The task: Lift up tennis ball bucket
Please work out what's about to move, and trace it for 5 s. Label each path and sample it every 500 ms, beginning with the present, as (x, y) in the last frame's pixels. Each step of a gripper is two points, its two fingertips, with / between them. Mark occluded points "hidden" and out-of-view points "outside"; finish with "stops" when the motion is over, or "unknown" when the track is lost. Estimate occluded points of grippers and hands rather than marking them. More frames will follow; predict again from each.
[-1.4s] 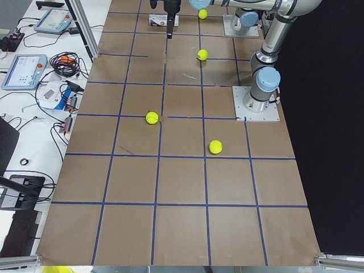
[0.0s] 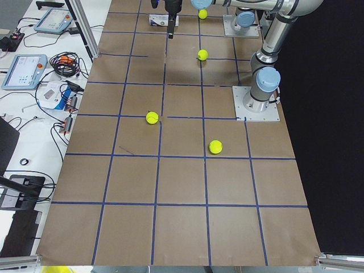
clear tennis ball can with white label: (164, 20) (164, 20) (164, 20) (164, 20) (164, 20) (161, 21) (159, 21) (155, 26) (149, 35) (144, 43) (144, 48)
left gripper: outside outside outside (160, 20)/(160, 14) (158, 23)/(159, 18) (157, 24)/(157, 18) (156, 25)/(156, 19) (152, 29)/(154, 25) (144, 37)/(152, 36) (137, 46)/(150, 47) (134, 41)/(148, 44)

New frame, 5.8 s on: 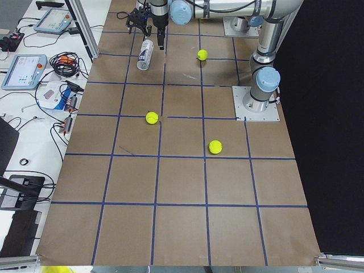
right gripper: (162, 49)/(162, 43) (147, 53)/(147, 46) (133, 57)/(132, 50) (137, 62)/(136, 54) (144, 64)/(143, 58) (147, 62)/(146, 58) (147, 57)/(147, 54) (146, 51)/(146, 48) (145, 46)/(145, 43) (143, 45)/(144, 42) (140, 48)/(142, 44)

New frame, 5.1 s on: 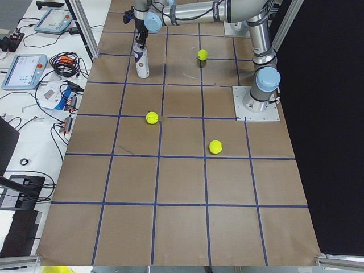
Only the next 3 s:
right gripper: (140, 48)/(142, 44) (148, 45)/(151, 40) (156, 41)/(159, 35) (163, 38)/(167, 31) (167, 38)/(169, 31) (169, 38)/(170, 31) (170, 38)/(171, 31)

